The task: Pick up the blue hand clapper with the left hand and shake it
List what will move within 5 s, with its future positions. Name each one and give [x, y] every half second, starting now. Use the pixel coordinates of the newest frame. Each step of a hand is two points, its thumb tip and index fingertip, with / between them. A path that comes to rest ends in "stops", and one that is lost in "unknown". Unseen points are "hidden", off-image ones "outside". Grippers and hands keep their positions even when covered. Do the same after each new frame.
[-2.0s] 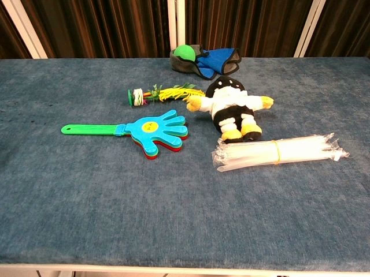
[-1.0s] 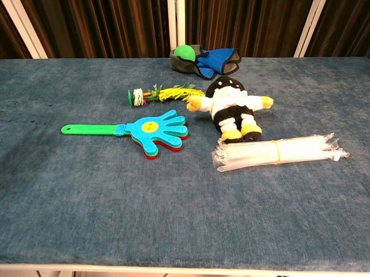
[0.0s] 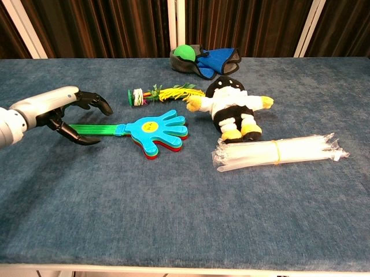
blue hand clapper: [138, 132] [138, 132] [138, 132] [134, 129] [125, 120] [122, 117] [120, 98] [121, 84] [118, 68] [100, 40] [18, 4]
left robot hand: [99, 140]/[112, 113] [108, 141]/[119, 119] [113, 138]/[120, 122] [110, 135]/[114, 121] [102, 124]/[104, 112] [96, 120]/[95, 110] [97, 119]/[91, 114] [101, 113]/[93, 110] [104, 103]/[90, 95] [91, 69]/[84, 78] [44, 10]/[55, 9]

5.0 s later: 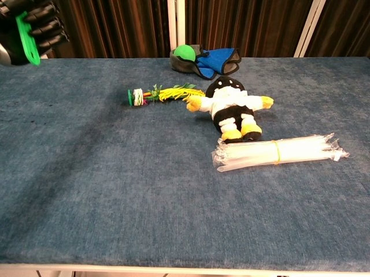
blue hand clapper: [13, 2] [38, 3] [96, 63] [64, 15] [103, 45] [85, 56] [38, 19] [113, 74] [106, 46] [30, 2] [77, 54]
left robot hand: [40, 6]/[53, 5] [68, 28]/[59, 35] [83, 73]/[73, 73] [79, 46]/[69, 49] [91, 89]/[80, 85] [77, 79]/[68, 75] [59, 24]/[49, 22] [87, 101]/[78, 94] [88, 75]/[78, 69] [63, 3]/[52, 3] [79, 64]/[69, 63]

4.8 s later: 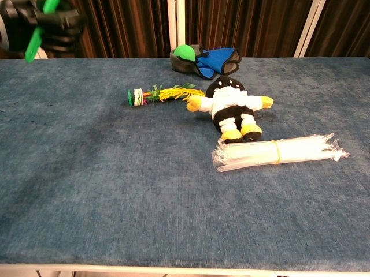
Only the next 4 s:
blue hand clapper: [50, 3] [108, 112] [88, 17] [31, 3] [99, 102] [92, 73] [87, 100] [95, 116] [102, 129]
left robot hand: [83, 18]/[71, 21] [76, 116]/[68, 111] [87, 61]/[73, 59] [61, 25]/[51, 31] [69, 114]/[61, 108] [71, 95]/[60, 90] [64, 109]/[68, 99] outside outside

